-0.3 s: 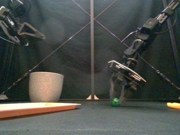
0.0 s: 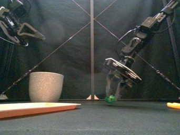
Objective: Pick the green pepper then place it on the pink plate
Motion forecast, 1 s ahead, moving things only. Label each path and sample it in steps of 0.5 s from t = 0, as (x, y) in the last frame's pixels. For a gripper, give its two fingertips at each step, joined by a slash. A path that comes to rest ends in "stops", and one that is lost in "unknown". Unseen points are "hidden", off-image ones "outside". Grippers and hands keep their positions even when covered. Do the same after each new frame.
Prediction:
green pepper: (111, 99) (83, 79) (40, 84)
right gripper: (107, 96)/(116, 101) (82, 74)/(90, 80) (38, 78)/(48, 87)

